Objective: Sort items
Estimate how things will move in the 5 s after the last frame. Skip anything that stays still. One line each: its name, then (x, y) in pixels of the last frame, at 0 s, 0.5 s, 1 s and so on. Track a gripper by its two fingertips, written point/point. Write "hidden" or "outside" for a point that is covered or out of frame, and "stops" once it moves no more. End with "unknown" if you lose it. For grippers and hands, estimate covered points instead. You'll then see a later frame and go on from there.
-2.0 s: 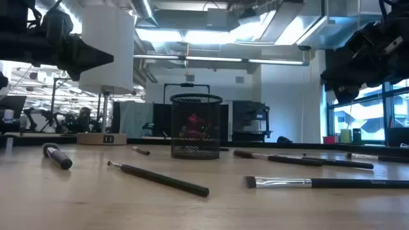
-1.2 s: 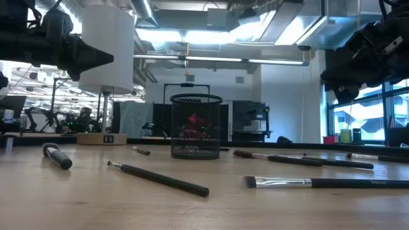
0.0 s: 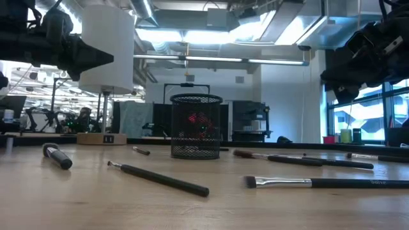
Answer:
black makeup brush with silver ferrule: (381, 158) (381, 158) (381, 158) (381, 158) (381, 158) (381, 158) (381, 158) (381, 158) (308, 116) (232, 88) (200, 96)
robot's left gripper: (114, 59)/(114, 59) (114, 60)/(114, 59) (114, 59)/(114, 59) (114, 60)/(114, 60) (114, 59)/(114, 59) (114, 56)/(113, 56) (113, 57)/(113, 56) (113, 59)/(113, 59) (113, 59)/(113, 58) (115, 65)/(115, 65) (116, 75)/(116, 75)
robot's right gripper: (324, 78)/(322, 80) (316, 72)/(315, 74) (305, 80)/(305, 82) (302, 94)/(303, 95) (332, 105)/(333, 106) (335, 134)/(338, 134) (342, 148)/(345, 148) (345, 161)/(346, 160) (284, 113)/(284, 113) (214, 34)/(214, 34) (192, 60)/(192, 61)

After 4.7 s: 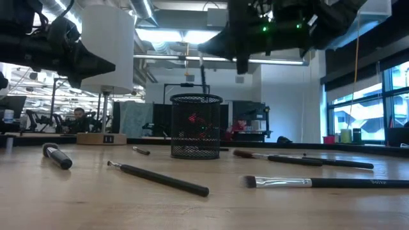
black makeup brush with silver ferrule: (203, 79) (198, 108) (195, 125) stops
black makeup brush with silver ferrule: (204, 149) (204, 149) (204, 149) (204, 149) (204, 149) (205, 149) (206, 149) (207, 149) (207, 149) (219, 150) (240, 149)
robot's left gripper: (115, 69)/(115, 69) (116, 78)/(116, 78) (116, 88)/(116, 88) (116, 96)/(116, 96) (115, 101)/(115, 101) stops
robot's right gripper: (199, 47)/(199, 47) (189, 64)/(190, 66) (184, 70)/(188, 76) (183, 129)/(189, 131) (181, 137)/(187, 138) (183, 139)/(187, 140) (201, 147)/(204, 148) (213, 149)/(216, 149) (215, 149)/(216, 149) (228, 158)/(228, 158) (224, 118)/(224, 118)

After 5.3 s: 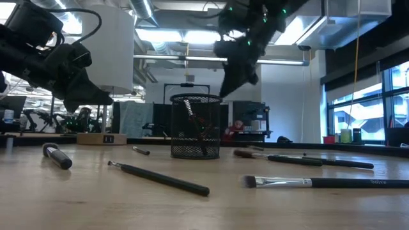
black makeup brush with silver ferrule: (255, 148) (277, 148) (277, 148) (284, 149) (278, 134) (213, 72) (202, 82) (190, 91) (186, 111) (185, 125) (185, 125)
robot's right gripper: (223, 101)/(223, 101) (262, 131)/(269, 131) (270, 147)/(276, 146) (270, 150)/(271, 150) (260, 130)/(260, 130) (196, 54)/(196, 54) (166, 39)/(166, 39) (168, 53)/(170, 54) (188, 76)/(190, 80) (213, 56)/(220, 58) (267, 92)/(272, 92)

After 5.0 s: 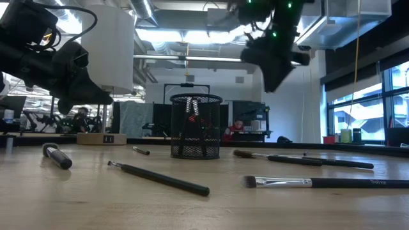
thin black makeup brush: (304, 154) (304, 154) (304, 154) (306, 153) (307, 151) (303, 145) (295, 140) (274, 145) (252, 150) stops
robot's right gripper: (267, 92)/(272, 92) (290, 124)/(299, 123) (298, 147)/(308, 148) (302, 151)/(306, 151) (302, 152)/(305, 152) (301, 149)/(302, 149) (270, 112)/(270, 112) (234, 53)/(234, 53) (231, 104)/(234, 106) (226, 138)/(226, 138) (210, 136)/(211, 136)

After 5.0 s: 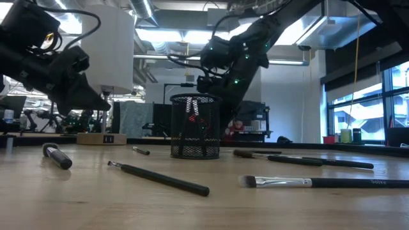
thin black makeup brush: (251, 151) (252, 152) (256, 151) (249, 126) (218, 74) (198, 60) (195, 127) stops
robot's left gripper: (110, 109)/(110, 109) (110, 111)/(110, 111) (110, 109)/(110, 109) (110, 110)/(110, 110) (110, 110)/(110, 110) (110, 108)/(110, 108) (110, 111)/(110, 111) (110, 113)/(110, 113) (121, 89)/(121, 89) (125, 86)/(125, 86) (124, 92)/(124, 92)
robot's right gripper: (210, 136)/(211, 136) (215, 153)/(215, 151) (225, 159)/(225, 159) (220, 127)/(220, 127) (209, 31)/(209, 31) (190, 19)/(190, 19) (183, 52)/(187, 59) (245, 74)/(248, 77) (260, 100)/(260, 100) (261, 105)/(264, 108) (276, 128)/(280, 130)

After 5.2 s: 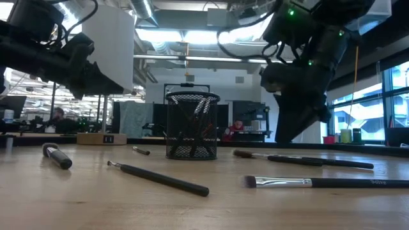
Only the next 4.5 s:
long black makeup brush: (323, 162) (324, 162) (319, 153) (231, 34) (209, 85) (192, 126) stops
makeup brush with fluffy brown bristles: (278, 158) (278, 158) (278, 158) (278, 158) (278, 158) (279, 159) (282, 159) (285, 159) (283, 148) (258, 92)
robot's right gripper: (277, 141)/(280, 143) (271, 164)/(274, 165) (273, 150)/(274, 150) (221, 13)/(221, 13) (191, 42)/(191, 43) (191, 55)/(199, 59) (243, 104)/(251, 107) (245, 157)/(253, 159) (253, 162)/(253, 162) (234, 73)/(234, 73)

